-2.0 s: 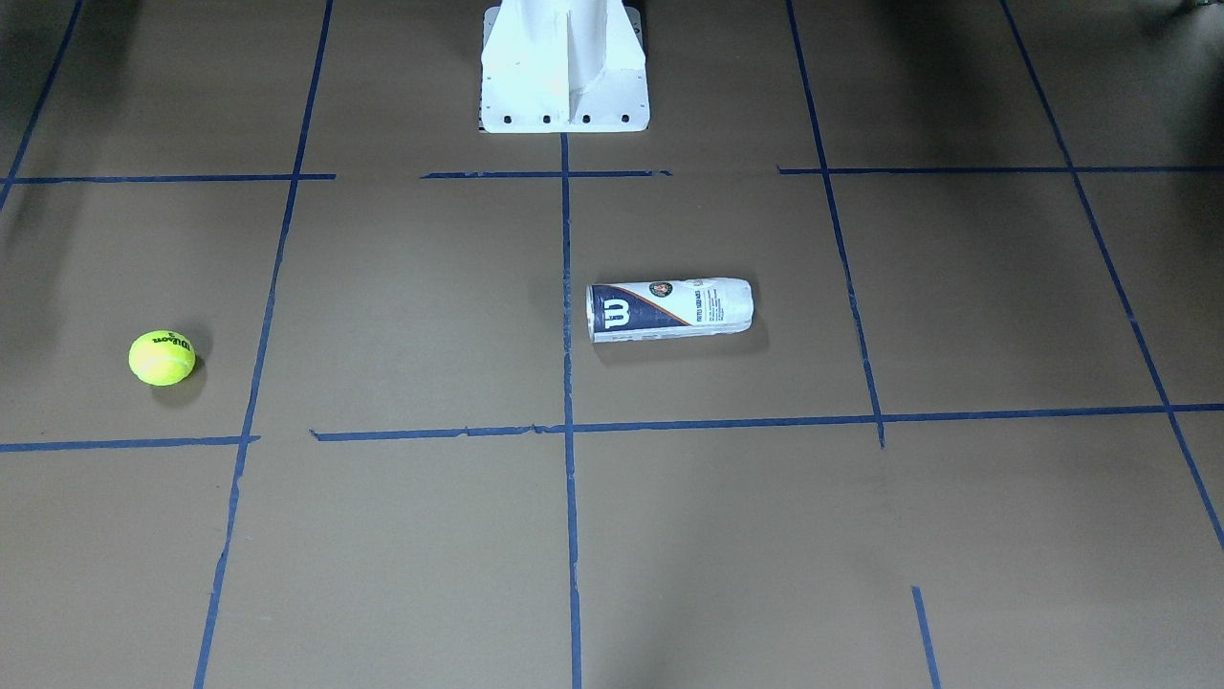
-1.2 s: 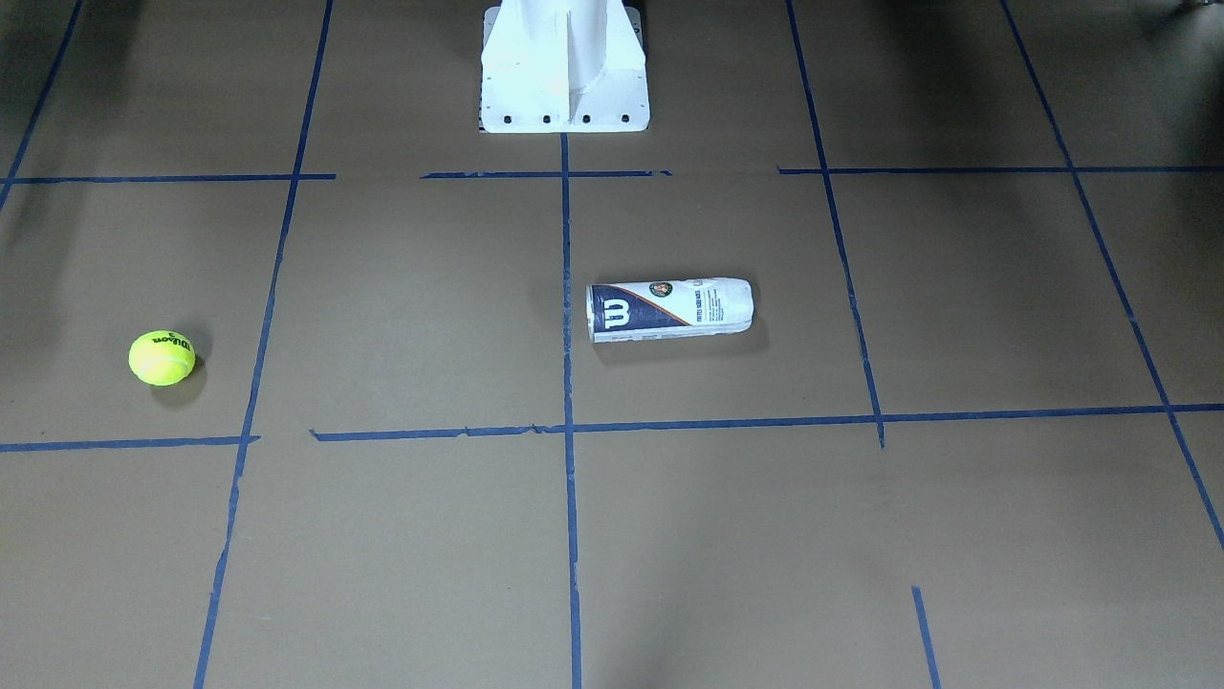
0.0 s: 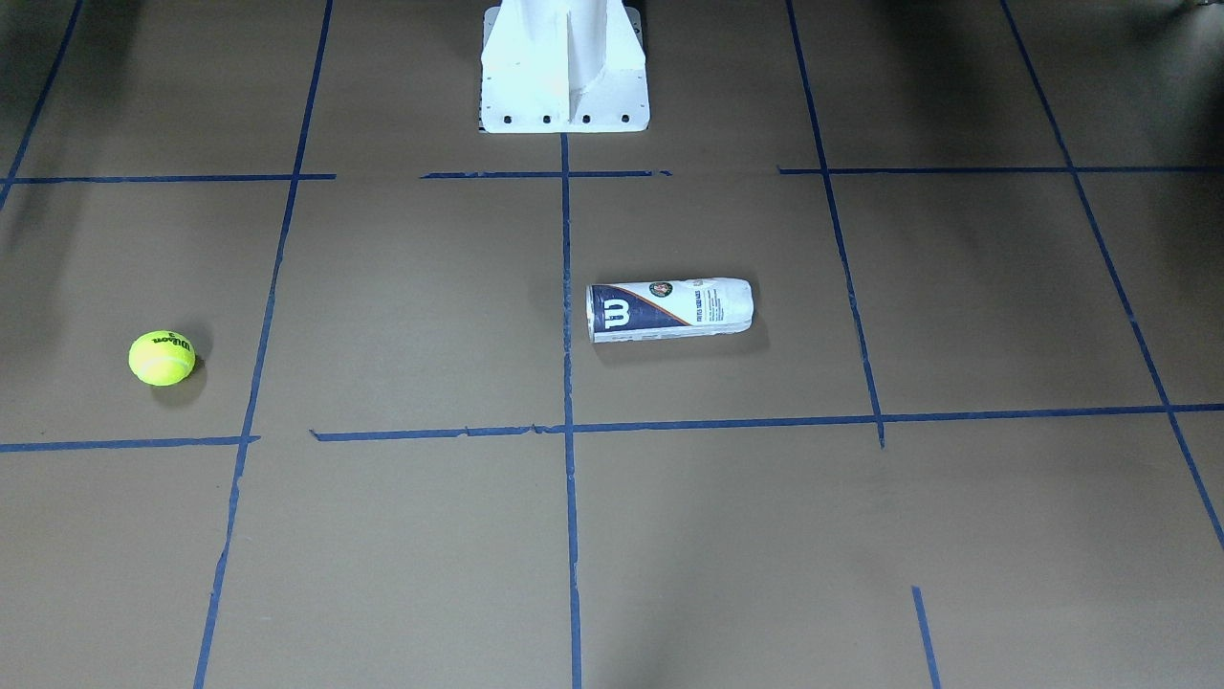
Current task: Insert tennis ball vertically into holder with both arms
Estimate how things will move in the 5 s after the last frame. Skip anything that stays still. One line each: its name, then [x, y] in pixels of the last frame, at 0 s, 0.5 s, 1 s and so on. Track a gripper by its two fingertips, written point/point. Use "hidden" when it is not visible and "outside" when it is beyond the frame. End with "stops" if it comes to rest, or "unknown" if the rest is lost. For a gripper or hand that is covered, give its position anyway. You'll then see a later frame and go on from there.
robot's left gripper: outside [1222, 362]/[1139, 324] [1013, 392]/[945, 333] [795, 363]/[750, 292] [649, 325]/[616, 259] [614, 298]/[593, 232] [621, 301]/[606, 240] [612, 322]/[601, 263] [619, 322]/[608, 264] [621, 325]/[611, 269] [621, 331]/[611, 276]

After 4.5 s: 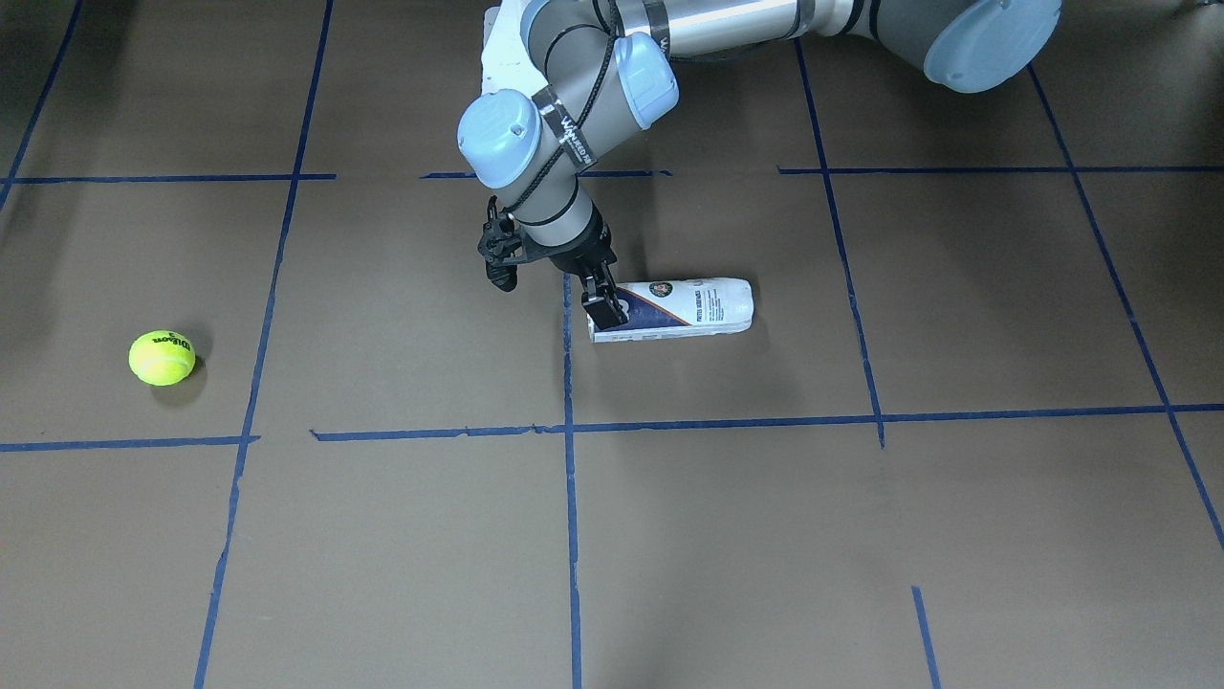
Wilson tennis ball can: [669, 310] [669, 310] [669, 310] [669, 309] [666, 307] [664, 304] [626, 290] [566, 280] [566, 259] stops
robot's left gripper: [621, 326]/[611, 270] [621, 332]/[612, 276] [628, 345]/[619, 291] [628, 347]/[619, 295] [629, 343]/[621, 304] [625, 341]/[616, 304] [588, 327]/[578, 286] [525, 315]/[511, 274] [511, 283]/[488, 238] [549, 267]/[522, 220] [536, 248]/[508, 196]

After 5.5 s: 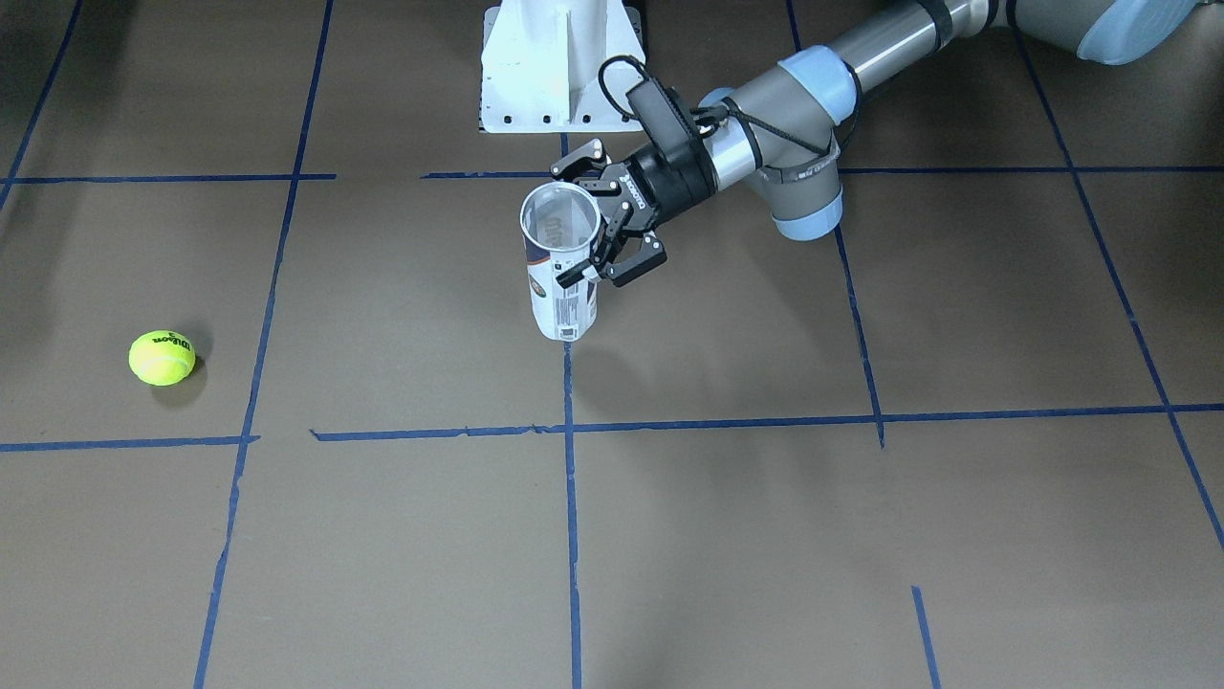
Wilson tennis ball can: [560, 262] [576, 284] stops
yellow Wilson tennis ball: [163, 358] [163, 358] [163, 358] [163, 358] [163, 358] [163, 358] [160, 359] [156, 361] [153, 363] [175, 344] [216, 310]
robot's left gripper: [551, 280]/[523, 226] [571, 308]/[543, 256] [574, 316]/[546, 265] [575, 317]/[547, 266] [574, 318]/[545, 265] stops
robot's right gripper: outside outside outside outside outside [115, 366]/[26, 382] [160, 350]/[78, 367] [180, 345]/[102, 361] [189, 358]/[116, 373] [192, 365]/[139, 376] [236, 335]/[181, 347]

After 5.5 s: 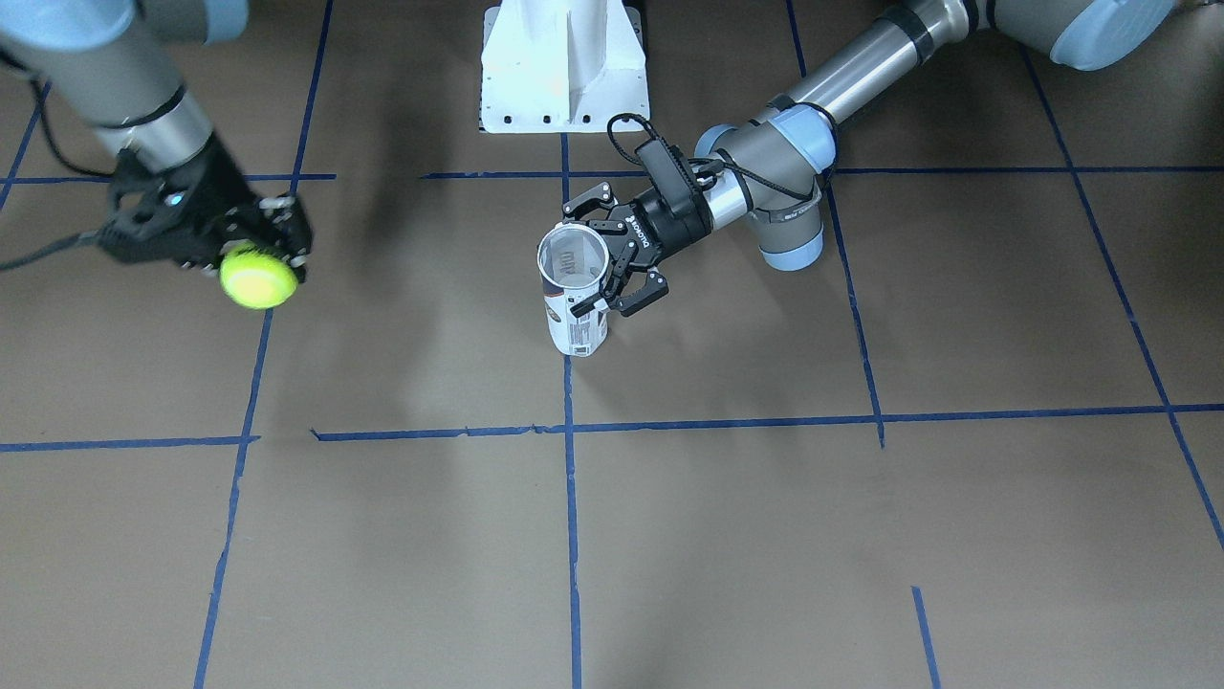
yellow Wilson tennis ball: [260, 274] [436, 173] [510, 191] [568, 212] [570, 253] [570, 294] [570, 323] stops
robot's right gripper: [358, 229]/[298, 237] [478, 171]/[417, 177] [581, 194]/[518, 196] [613, 209]/[553, 209] [611, 213]/[547, 211] [621, 207]/[534, 206] [611, 210]/[522, 210] [479, 271]/[384, 278] [251, 343]/[143, 365] [27, 417]/outside outside

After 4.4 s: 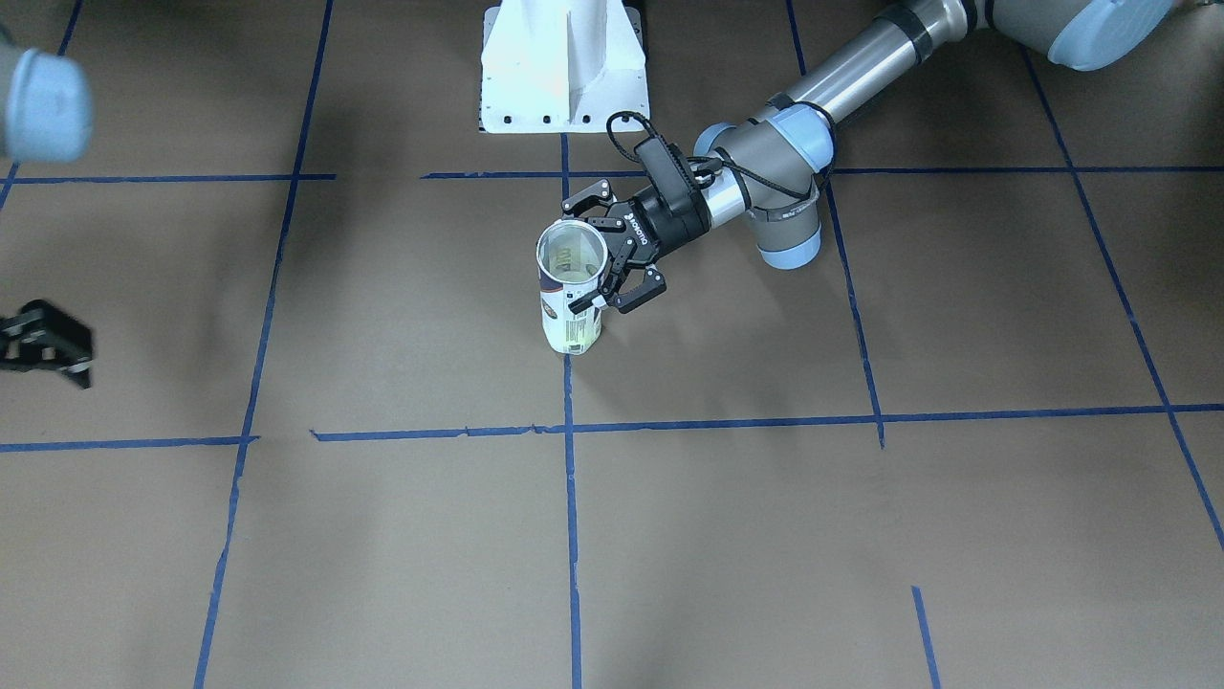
yellow Roland Garros tennis ball: hidden hidden hidden hidden hidden hidden hidden hidden [0, 547] [98, 477] [262, 359]
robot's right gripper: [76, 393]/outside outside outside outside outside outside outside outside outside [38, 513]/outside [247, 339]/[177, 353]

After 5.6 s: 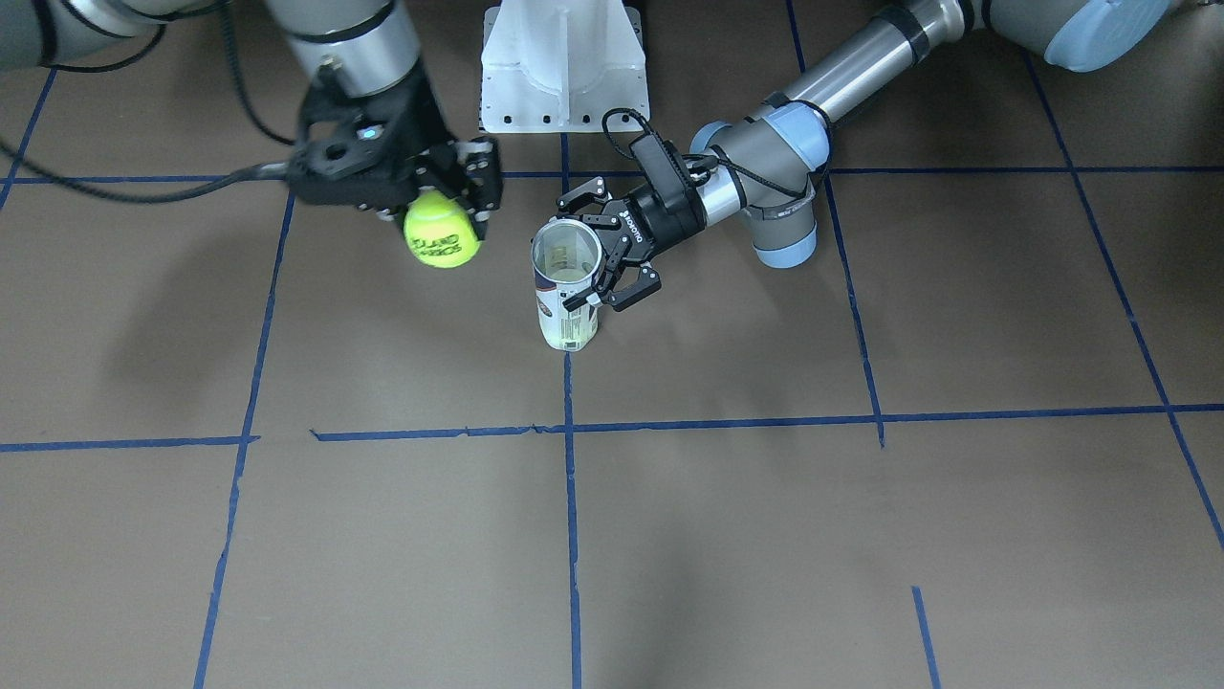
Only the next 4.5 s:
yellow Roland Garros tennis ball: [444, 230] [486, 223] [528, 215] [558, 219] [562, 248] [566, 276] [568, 287] stops
robot's left gripper: [560, 308]/[532, 254] [559, 308]/[531, 254] [559, 308]/[531, 254] [560, 308]/[532, 254] [560, 308]/[532, 254] [562, 310]/[533, 255] [564, 310]/[532, 250] [560, 297]/[527, 234] [555, 274]/[520, 206] [582, 305]/[539, 236]
robot's right gripper: [478, 228]/[412, 231] [572, 208]/[506, 206] [595, 203]/[529, 201] [601, 201]/[521, 198] [608, 197]/[516, 194] [582, 200]/[489, 203] [466, 244]/[369, 253] [387, 280]/[288, 293] [311, 304]/[208, 323] [152, 331]/[42, 361]

